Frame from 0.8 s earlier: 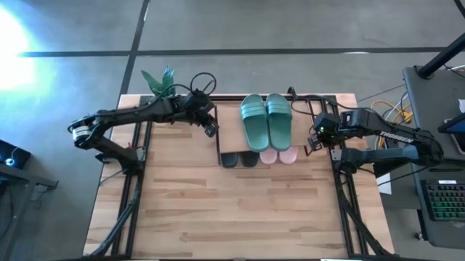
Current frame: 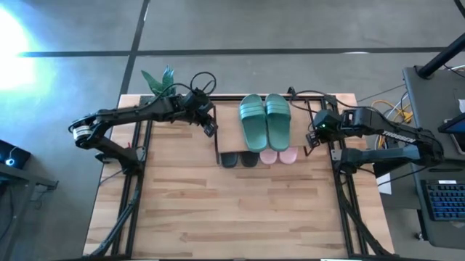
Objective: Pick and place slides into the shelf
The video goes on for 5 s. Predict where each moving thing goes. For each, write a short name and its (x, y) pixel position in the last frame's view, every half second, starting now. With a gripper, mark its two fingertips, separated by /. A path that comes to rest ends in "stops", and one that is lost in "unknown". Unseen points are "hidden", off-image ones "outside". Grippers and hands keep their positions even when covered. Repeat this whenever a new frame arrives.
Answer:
robot's left gripper: (215, 119)/(215, 119) (217, 120)/(217, 120) (215, 117)/(215, 117) (210, 119)/(210, 119) (218, 127)/(218, 127) (213, 128)/(213, 128) (213, 130)/(213, 130) (202, 132)/(202, 132) (186, 129)/(186, 129) (189, 128)/(189, 128) (189, 135)/(189, 135)
robot's right gripper: (317, 136)/(317, 136) (317, 142)/(317, 142) (316, 147)/(316, 147) (319, 145)/(319, 145) (317, 126)/(317, 126) (308, 148)/(308, 148) (330, 141)/(330, 141) (316, 153)/(316, 153) (306, 156)/(306, 156) (304, 162)/(304, 162) (301, 170)/(301, 170)

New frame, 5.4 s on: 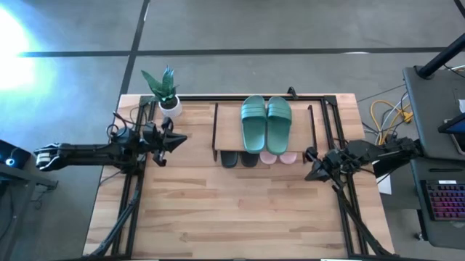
robot's left gripper: (184, 135)/(184, 135) (184, 139)/(184, 139) (180, 144)/(180, 144) (186, 151)/(186, 151) stops

